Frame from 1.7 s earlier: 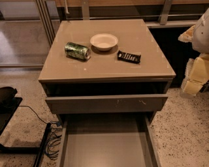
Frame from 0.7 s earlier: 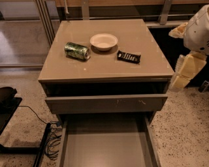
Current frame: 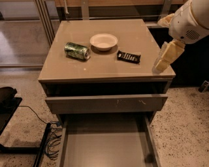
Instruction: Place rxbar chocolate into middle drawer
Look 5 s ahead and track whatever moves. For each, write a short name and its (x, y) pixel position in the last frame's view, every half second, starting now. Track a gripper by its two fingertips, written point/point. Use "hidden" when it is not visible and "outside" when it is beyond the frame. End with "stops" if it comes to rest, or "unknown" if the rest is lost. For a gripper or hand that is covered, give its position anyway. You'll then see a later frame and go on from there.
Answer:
robot gripper with yellow fingers: (155, 72)/(158, 23) (153, 72)/(156, 23) (147, 68)/(152, 23) (141, 65)/(148, 25) (136, 63)/(142, 30) (132, 64)/(138, 35) (131, 66)/(136, 39) (130, 69)/(136, 42) (129, 70)/(135, 46) (128, 68)/(132, 50) (127, 66)/(129, 54)

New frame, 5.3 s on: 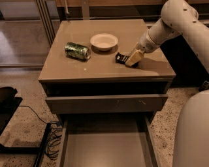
black rxbar chocolate bar: (127, 60) (127, 60) (127, 60) (134, 65) (144, 70) (145, 84) (136, 108) (130, 115) (123, 122) (119, 131) (120, 134)
robot gripper with yellow fingers: (127, 65)/(129, 56) (127, 65)/(129, 56) (127, 65)/(129, 56) (134, 70)/(136, 60) (144, 77)/(146, 65) (145, 92)/(146, 78) (137, 116)/(139, 102) (130, 122)/(132, 109) (122, 129)/(124, 116) (118, 137)/(121, 126) (119, 140)/(122, 129)

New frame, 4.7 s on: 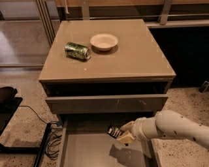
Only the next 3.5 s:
black rxbar chocolate bar: (118, 134) (120, 134) (120, 136) (118, 138) (116, 140) (113, 143) (113, 144) (114, 142)
robot gripper with yellow fingers: (118, 141)/(120, 129) (119, 140)/(123, 130) (118, 142)/(122, 131) (116, 144)/(119, 133) (114, 145)/(117, 135) (112, 149)/(115, 138) (111, 150)/(115, 139) (112, 148)/(116, 138)

